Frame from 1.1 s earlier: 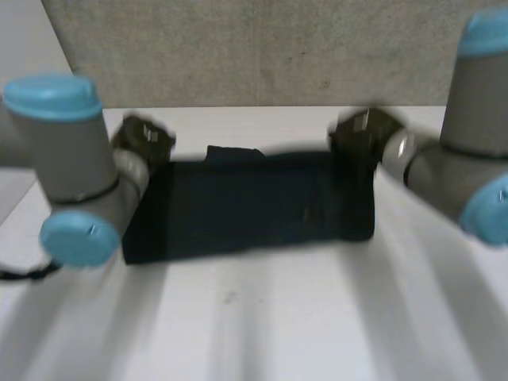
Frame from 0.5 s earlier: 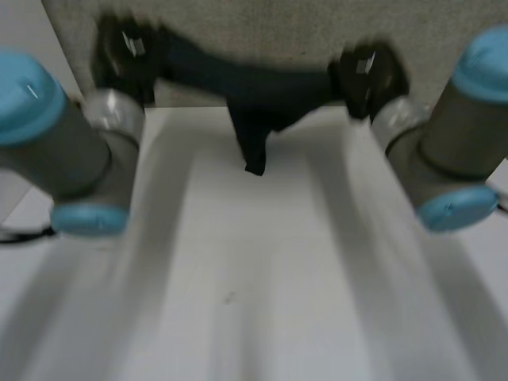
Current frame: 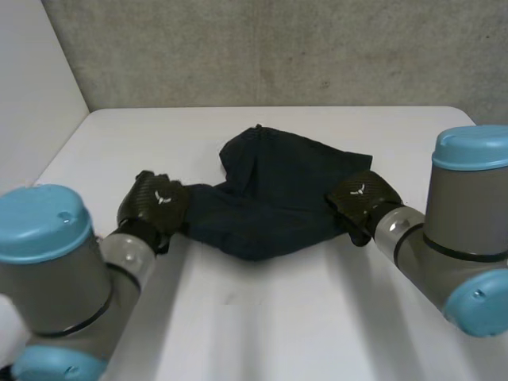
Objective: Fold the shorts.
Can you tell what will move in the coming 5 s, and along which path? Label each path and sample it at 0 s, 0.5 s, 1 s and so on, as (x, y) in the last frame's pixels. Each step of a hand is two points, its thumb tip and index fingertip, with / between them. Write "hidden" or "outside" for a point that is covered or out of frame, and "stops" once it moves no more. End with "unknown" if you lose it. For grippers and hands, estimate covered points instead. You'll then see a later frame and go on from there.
dark shorts: (274, 196) (264, 256) (260, 256) (260, 256) (259, 256) (257, 255) (259, 248) (264, 234) (265, 233) (267, 231) (274, 234)
left robot hand: (180, 217)/(186, 198) (190, 268)/(210, 221) (225, 181)/(242, 133) (216, 179)/(227, 152) (202, 181)/(212, 159) (187, 186)/(198, 157) (170, 240)/(186, 194) (156, 332)/(178, 269) (162, 290)/(171, 266) (153, 267)/(164, 246) (134, 231)/(148, 208)
right robot hand: (344, 226)/(330, 206) (376, 291)/(359, 269) (371, 294)/(352, 272) (371, 295)/(352, 274) (371, 294)/(351, 273) (369, 292)/(350, 270) (372, 279)/(355, 255) (380, 256)/(365, 229) (381, 252)/(366, 225) (394, 237)/(378, 213) (436, 227)/(417, 199)

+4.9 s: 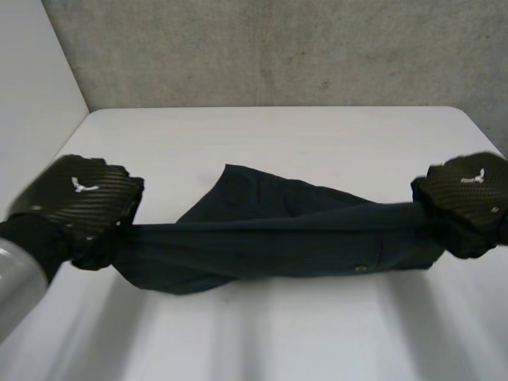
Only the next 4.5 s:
dark shorts: (272, 235) (282, 230) (284, 225) (286, 223) (289, 221) (295, 222) (307, 225) (301, 225) (337, 225) (295, 225)
left robot hand: (120, 244)/(133, 220) (193, 180)/(205, 158) (226, 159)/(235, 140) (231, 157)/(239, 138) (231, 158)/(240, 138) (233, 157)/(243, 134) (233, 174)/(248, 131) (197, 217)/(216, 162) (182, 217)/(199, 144) (163, 192)/(180, 115)
right robot hand: (435, 227)/(418, 201) (439, 225)/(417, 192) (417, 196)/(405, 165) (408, 193)/(399, 171) (403, 197)/(394, 186) (412, 204)/(402, 186) (424, 229)/(410, 182) (409, 269)/(395, 236) (461, 218)/(449, 189) (250, 249)/(230, 227)

